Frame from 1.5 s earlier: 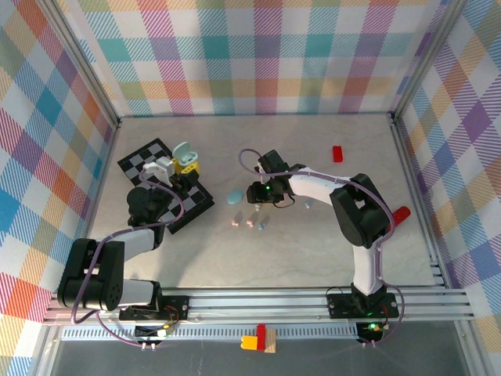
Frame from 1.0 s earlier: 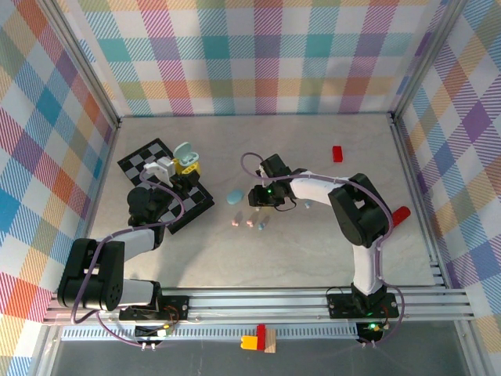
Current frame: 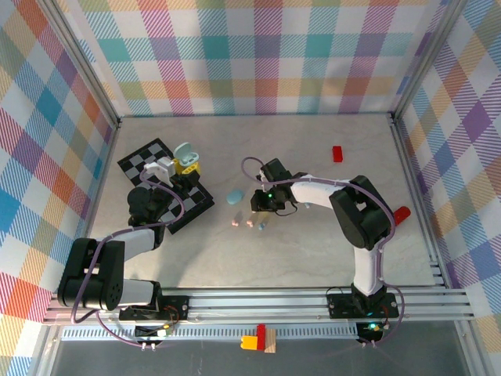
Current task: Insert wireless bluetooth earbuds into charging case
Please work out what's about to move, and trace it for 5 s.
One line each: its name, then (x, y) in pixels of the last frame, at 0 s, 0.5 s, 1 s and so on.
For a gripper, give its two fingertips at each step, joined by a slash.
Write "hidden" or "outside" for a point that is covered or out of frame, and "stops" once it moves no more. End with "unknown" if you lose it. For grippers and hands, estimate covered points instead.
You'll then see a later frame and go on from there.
mint green charging case: (186, 154) (203, 163) (220, 172) (238, 181) (237, 180) (236, 179) (237, 178) (239, 177) (241, 181) (239, 176) (242, 168)
robot's left gripper: (190, 157)/(199, 162) (198, 160)/(206, 166) (224, 172)/(230, 181) (240, 182)/(244, 192) (241, 183)/(245, 193) (241, 182)/(245, 192) (242, 180)/(246, 190) (242, 180)/(246, 190) (244, 182)/(249, 193) (243, 174)/(247, 184) (247, 165)/(252, 176)
robot's right gripper: (255, 206)/(259, 206) (259, 204)/(263, 203) (264, 179)/(268, 176) (248, 175)/(251, 171) (246, 178)/(249, 174) (245, 179)/(250, 172) (243, 179)/(251, 170) (248, 159)/(257, 153) (241, 162)/(248, 158) (247, 166)/(263, 159) (243, 162)/(252, 164)

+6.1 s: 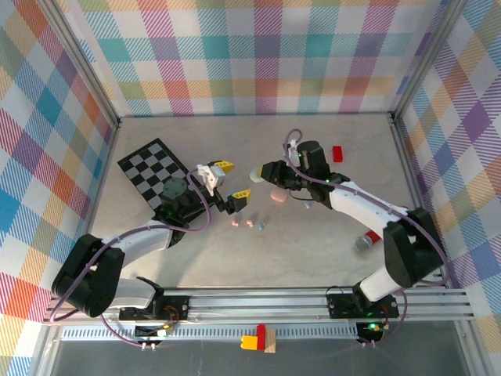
mint green charging case: (258, 175) (253, 182) (254, 183) stops
blue charging case: (235, 197) (235, 197) (235, 197) (236, 196) (238, 196) (240, 196) (248, 194) (254, 194) (256, 195) (263, 187) (274, 174)
robot's left gripper: (235, 166)/(251, 190) (221, 176)/(240, 196) (227, 183)/(241, 203) (229, 193)/(240, 209) (233, 193)/(239, 201) (240, 194)/(245, 203) (254, 190)/(257, 201) (258, 194)/(261, 205) (259, 191)/(262, 205) (255, 169)/(267, 198) (266, 161)/(275, 190)
robot's right gripper: (261, 170)/(265, 171) (254, 176)/(258, 178) (253, 175)/(266, 177) (265, 164)/(281, 166) (270, 174)/(287, 175) (273, 183)/(289, 186) (263, 191)/(275, 195) (259, 192)/(267, 195) (258, 193)/(261, 194) (277, 172)/(279, 174) (285, 162)/(284, 165)

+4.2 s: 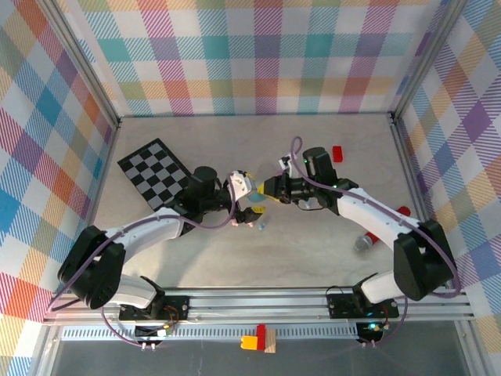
blue charging case: (257, 195) (267, 182) (278, 168) (276, 169) (275, 169) stops
robot's left gripper: (257, 182)/(265, 208) (259, 162)/(271, 190) (270, 161)/(276, 186) (275, 165)/(279, 184) (277, 167)/(279, 182) (277, 167)/(280, 184) (278, 169)/(280, 184) stops
robot's right gripper: (261, 188)/(264, 190) (284, 168)/(285, 170) (285, 160)/(284, 164) (282, 162)/(281, 165) (282, 163)/(281, 166) (281, 162)/(280, 165) (280, 162)/(279, 165) (280, 163)/(279, 166) (280, 163)/(279, 166) (280, 162)/(279, 165) (281, 160)/(279, 170)

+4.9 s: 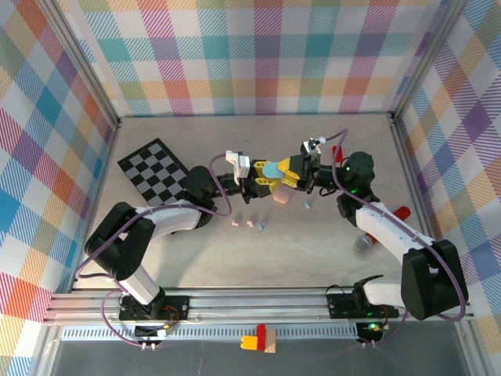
blue charging case: (272, 170) (273, 176) (273, 182) (273, 186) (272, 186) (263, 182) (250, 175) (241, 174) (232, 172) stops
robot's left gripper: (279, 171)/(280, 181) (277, 181)/(278, 191) (278, 188)/(278, 198) (278, 189)/(277, 198) (276, 191)/(276, 201) (267, 185)/(268, 195) (254, 178)/(255, 188) (252, 180)/(254, 190) (235, 175)/(239, 184) stops
robot's right gripper: (280, 162)/(279, 167) (290, 165)/(300, 166) (275, 195)/(292, 177) (277, 189)/(295, 171) (277, 176)/(298, 162) (301, 170)/(322, 163) (303, 192)/(322, 198) (306, 190)/(321, 193) (303, 197)/(315, 196) (305, 200)/(314, 198) (303, 201)/(310, 200)

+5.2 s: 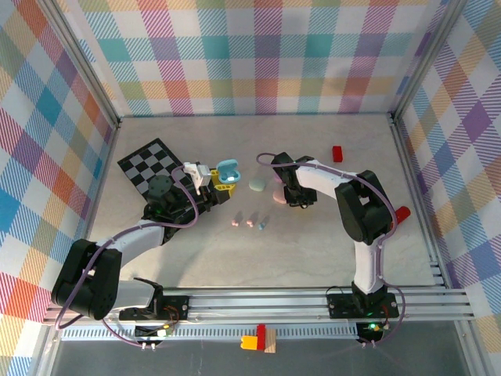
blue charging case: (229, 172) (229, 172) (229, 172) (230, 173) (238, 175) (244, 179) (249, 183) (249, 181) (244, 176) (228, 167) (220, 162)
blue earbud: hidden hidden (306, 208) hidden hidden hidden (253, 186) (252, 186) (248, 180) (232, 170) (225, 164)
robot's left gripper: (232, 175)/(236, 184) (232, 175)/(236, 184) (232, 175)/(236, 184) (233, 176)/(237, 185) (245, 179)/(247, 189) (252, 186)/(253, 196) (253, 188)/(254, 197) (253, 187)/(254, 196) (247, 180)/(249, 190) (231, 170)/(235, 178) (224, 164)/(228, 172)
robot's right gripper: (302, 201)/(308, 200) (303, 201)/(310, 199) (305, 202)/(309, 201) (299, 188)/(303, 188) (278, 181)/(282, 180) (258, 180)/(261, 178) (255, 181)/(259, 180) (254, 182)/(260, 179) (274, 179)/(285, 176) (267, 209)/(280, 209) (250, 212)/(262, 214)

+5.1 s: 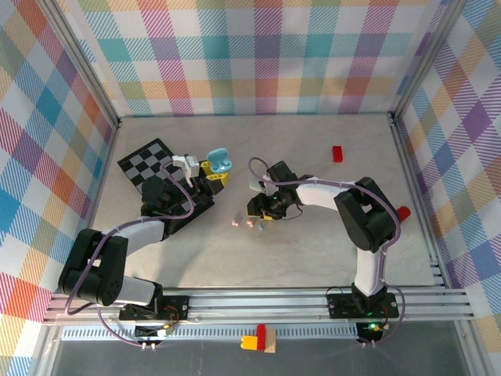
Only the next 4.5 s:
blue charging case: (219, 161) (219, 161) (219, 161) (219, 161) (219, 161) (219, 161) (219, 161) (219, 161) (221, 161) (237, 173)
blue earbud: (225, 163) (225, 163) (225, 163) (225, 163) (225, 163) (225, 163) (225, 163) (225, 163) (227, 163) (243, 175)
blue earbud: (261, 227) hidden (261, 228) (261, 229) (261, 230) (260, 233) (258, 236) (257, 238) (264, 224) (260, 193)
robot's left gripper: (224, 164)/(228, 172) (224, 164)/(228, 172) (224, 164)/(228, 172) (224, 165)/(228, 172) (224, 165)/(228, 172) (224, 165)/(228, 172) (224, 165)/(228, 172) (224, 164)/(228, 172) (224, 164)/(229, 171) (240, 176)/(245, 185)
robot's right gripper: (250, 213)/(261, 215) (254, 223)/(265, 224) (257, 223)/(268, 224) (249, 218)/(260, 217) (253, 223)/(261, 222) (253, 227)/(261, 227) (255, 232)/(261, 231) (257, 235)/(261, 235) (265, 222)/(269, 221) (262, 185)/(266, 183)

